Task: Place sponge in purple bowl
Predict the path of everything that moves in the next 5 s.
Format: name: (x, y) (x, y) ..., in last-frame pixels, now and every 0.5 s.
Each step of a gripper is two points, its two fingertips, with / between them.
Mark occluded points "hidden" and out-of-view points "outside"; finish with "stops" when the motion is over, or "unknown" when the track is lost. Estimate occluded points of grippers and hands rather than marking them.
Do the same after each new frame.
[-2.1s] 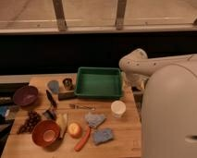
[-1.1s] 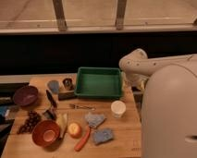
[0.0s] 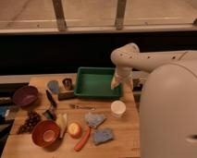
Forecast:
blue sponge: (103, 136) (103, 136) (103, 136) (103, 136) (103, 136) (103, 136) (103, 136) (103, 136) (102, 136) (101, 135) (102, 130)
robot's right gripper: (113, 89)/(130, 89) (105, 101)/(123, 99) (107, 113)/(127, 111) (108, 116)/(128, 113) (105, 123)/(124, 121) (101, 133)/(120, 131) (98, 135)/(116, 132) (100, 135)/(116, 133) (105, 135)/(110, 134) (107, 132)/(108, 132) (108, 127)/(110, 127)

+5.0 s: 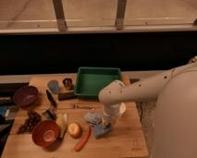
blue sponge: (102, 130) (101, 120) (94, 103) (85, 84) (83, 79) (77, 78) (65, 77) (48, 80) (33, 86) (29, 88) (31, 90)
robot's right gripper: (108, 127)/(110, 127) (106, 116)/(108, 116) (100, 102)/(101, 102) (92, 80)/(93, 80) (89, 77)/(90, 76) (88, 76)/(89, 75) (72, 74)/(73, 73) (53, 74)/(54, 74) (39, 81)/(40, 80) (35, 85)/(36, 84) (38, 86)/(39, 86)

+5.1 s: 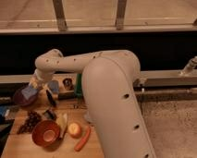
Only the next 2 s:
blue sponge: (31, 91) (26, 89) (25, 91) (22, 95) (24, 96)
robot's right gripper: (38, 87)/(40, 87) (34, 86)/(35, 86) (30, 89)/(35, 88) (21, 94)/(36, 88) (17, 94)/(35, 86)

